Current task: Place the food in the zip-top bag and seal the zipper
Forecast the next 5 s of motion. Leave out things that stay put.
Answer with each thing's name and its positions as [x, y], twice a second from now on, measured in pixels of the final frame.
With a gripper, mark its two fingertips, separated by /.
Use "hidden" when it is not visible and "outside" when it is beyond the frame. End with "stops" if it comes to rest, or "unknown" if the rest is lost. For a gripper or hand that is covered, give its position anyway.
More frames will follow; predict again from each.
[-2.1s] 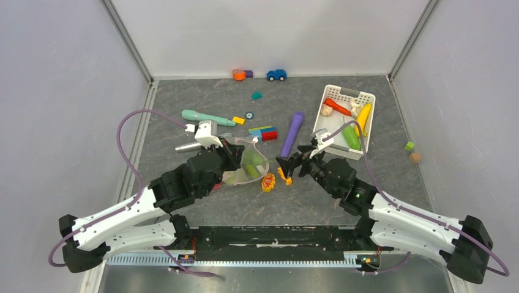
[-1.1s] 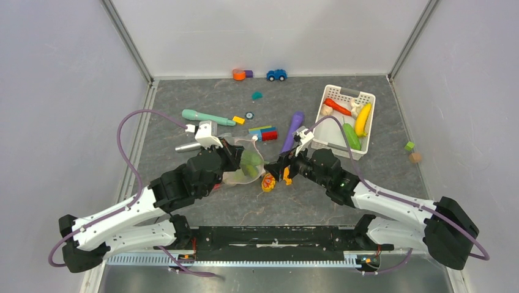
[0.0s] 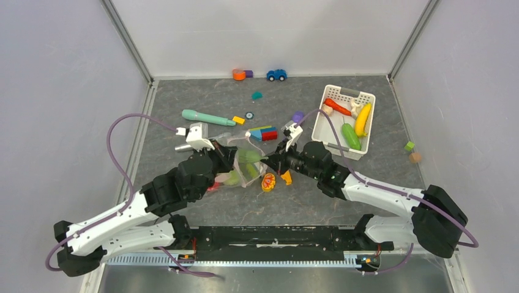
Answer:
clear zip-top bag: [236, 162] [225, 158] [212, 163] [220, 176] stops
dark green cucumber: [248, 163] [225, 145] [217, 153] [233, 171] [234, 173] [236, 176] [238, 178] [236, 178] [232, 177] stops
pale green cabbage: [231, 176] [230, 170] [211, 177] [208, 191] [208, 191] [208, 191] [208, 191] [209, 191] [209, 193] [208, 192] [207, 185]
red toy fruit: [211, 184] [223, 190] [199, 193] [188, 199] hidden hidden hidden hidden hidden hidden hidden
robot's left gripper: [235, 147]/[235, 147] [212, 144]/[212, 144] [188, 140]/[188, 140] [224, 154]/[224, 154] [233, 159]/[233, 159] [234, 159]/[234, 159] [234, 160]/[234, 160] [236, 161]/[236, 161] [238, 164]/[238, 164] [238, 166]/[238, 166] [243, 172]/[243, 172]
robot's right gripper: [261, 158]/[261, 158] [232, 141]/[232, 141] [227, 148]/[227, 148] [258, 174]/[264, 159] [250, 182]/[252, 170] [248, 187]/[250, 174] [253, 188]/[256, 175] [250, 190]/[252, 179] [249, 187]/[251, 177] [250, 184]/[251, 178] [246, 182]/[249, 178]

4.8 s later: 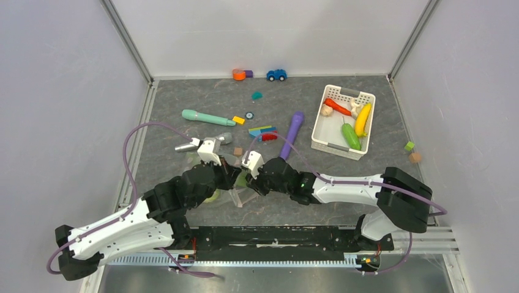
clear zip-top bag: [219, 179] [217, 170] [224, 156] [228, 154] [228, 153] [224, 156] [221, 161] [222, 160] [224, 160] [228, 160] [228, 159]
dark green cucumber: [234, 178] [230, 169] [232, 152] [235, 147] [234, 148] [228, 154] [221, 163] [225, 161] [231, 157] [243, 162] [244, 163]
pale green cabbage: [208, 191] [205, 172] [220, 161] [228, 159] [230, 161] [221, 160] [212, 163] [214, 163] stops
red toy fruit: hidden [187, 173] [198, 158] [203, 153] [203, 153] [199, 161] [193, 173] stops
robot's left gripper: [240, 169]/[240, 169] [247, 177]/[247, 177] [246, 181]/[251, 182] [220, 185]/[239, 185] [228, 189]/[237, 189] [240, 193]/[240, 193] [242, 188]/[242, 188] [241, 183]/[241, 183] [235, 180]/[235, 180] stops
robot's right gripper: [248, 183]/[250, 178] [243, 181]/[247, 180] [244, 172]/[248, 172] [249, 163]/[252, 163] [245, 162]/[248, 162] [233, 169]/[236, 168] [229, 172]/[232, 171] [234, 169]/[240, 167] [239, 164]/[257, 154] [287, 128]/[311, 123] [326, 116]/[346, 120]

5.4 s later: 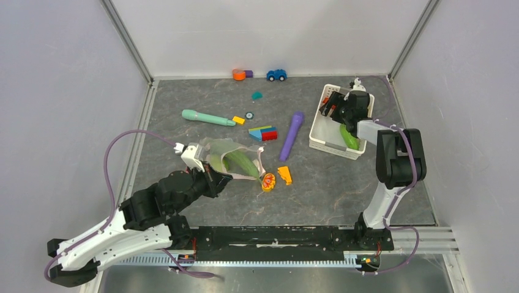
clear zip-top bag: [229, 159] [229, 160] [229, 161] [229, 162] [230, 163] [229, 164] [224, 170] [220, 176] stops
pale green cabbage: [217, 164] [217, 164] [217, 165] [217, 165] [218, 165] [216, 166] [215, 176] [214, 187] stops
red toy fruit: [195, 169] [195, 169] [195, 168] [195, 168] [195, 168] hidden hidden [194, 199] stops
beige garlic bulb: [326, 111] [325, 111] hidden hidden hidden [310, 91] [280, 126] [245, 166] [232, 165] [219, 167] [215, 167]
robot's right gripper: [322, 109]/[337, 115] [322, 106]/[336, 111] [323, 110]/[336, 115] [324, 108]/[333, 111] [326, 109]/[334, 111] [324, 87]/[333, 86] [268, 140]/[269, 126] [242, 176]/[239, 163] [240, 173]/[238, 154] [243, 165]/[246, 139] [260, 135]/[270, 113]

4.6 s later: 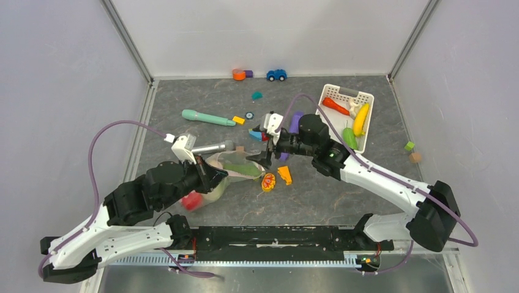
clear zip-top bag: [221, 176] [221, 176] [220, 175] [216, 169] [222, 157] [246, 138] [244, 144] [243, 142] [248, 143] [252, 144] [254, 148]
dark green cucumber: [241, 169] [240, 168] [239, 166] [235, 158] [234, 147] [236, 137] [243, 143] [246, 145] [249, 150] [249, 153] [253, 157]
pale green cabbage: [213, 189] [214, 189] [214, 188] [214, 180] [225, 165] [259, 146] [256, 152] [254, 149] stops
red toy fruit: [191, 201] [193, 202] [194, 201] [194, 194] [206, 178] [238, 155] [231, 163] [231, 161] [236, 153] stops
beige garlic bulb: [216, 167] [215, 167] [215, 166] [215, 160] [222, 146] [243, 126] [248, 134] [251, 135] [259, 135] [261, 135] [262, 138]
robot's left gripper: [227, 172]/[227, 172] [225, 172]/[225, 172] [225, 171]/[225, 171] [218, 165]/[218, 165] [204, 158]/[204, 158] [219, 147]/[219, 147] [214, 147]/[239, 147] [214, 141]/[241, 140] [194, 143]/[218, 139] [195, 148]/[219, 144] [219, 148]/[243, 149]
robot's right gripper: [247, 156]/[253, 130] [255, 137]/[262, 116] [252, 154]/[252, 131] [247, 146]/[248, 139] [246, 119]/[246, 119] [262, 101]/[262, 101] [263, 116]/[263, 116] [259, 118]/[259, 118] [261, 121]/[261, 121] [261, 122]/[261, 122] [261, 126]/[261, 126]

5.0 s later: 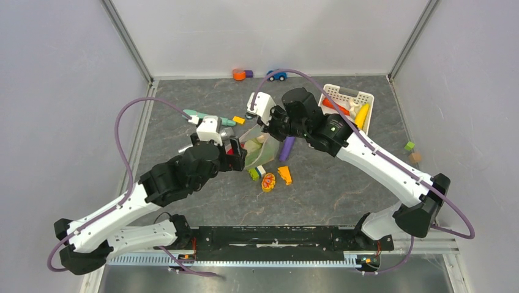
clear zip-top bag: [254, 148] [254, 151] [251, 151] [248, 152] [236, 158] [231, 158] [237, 154] [240, 152] [242, 151] stops
dark green cucumber: [254, 158] [259, 155] [256, 153] [250, 157] [231, 159] [223, 156] [228, 153] [232, 152] [235, 151] [237, 151] [239, 151]
pale green cabbage: [253, 148] [252, 147] [251, 147] [251, 148] [239, 159] [232, 162] [232, 156] [231, 152] [230, 148] stops
red toy fruit: [236, 151] [237, 153] [236, 150] [235, 151] [220, 161] hidden hidden hidden hidden hidden hidden
beige garlic bulb: [262, 138] [259, 133] [258, 133] [259, 137] [243, 146] [232, 148] [234, 144] [236, 142] [237, 141] stops
robot's left gripper: [220, 149]/[245, 151] [226, 164]/[248, 170] [221, 168]/[240, 172] [226, 170]/[229, 170] [212, 160]/[212, 160] [206, 156]/[206, 156] [209, 154]/[209, 154] [216, 150]/[216, 150] [217, 152]/[217, 152] [220, 153]/[220, 153] [224, 155]/[224, 155]
robot's right gripper: [262, 126]/[262, 126] [265, 126]/[265, 126] [269, 127]/[269, 127] [269, 130]/[269, 130] [260, 138]/[261, 137] [262, 141]/[273, 115] [301, 106]/[327, 89] [326, 91]/[350, 82] [346, 111]/[367, 106] [344, 128]/[359, 124] [343, 132]/[354, 130]

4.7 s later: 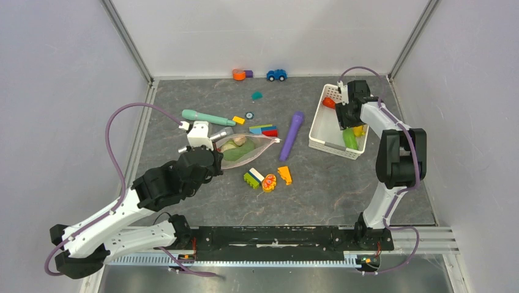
bright green toy pepper: [349, 138] [349, 138] [343, 133] [317, 118] [277, 137] [248, 149] [251, 147] [254, 146] [256, 149] stops
robot's right gripper: [344, 128]/[357, 125] [343, 135]/[353, 132] [338, 130]/[346, 128] [313, 105]/[322, 99] [275, 142]/[277, 127] [241, 152]/[243, 139] [241, 156]/[243, 137] [239, 157]/[244, 130] [268, 119]/[287, 102] [318, 86]/[342, 85] [343, 101]/[363, 99]

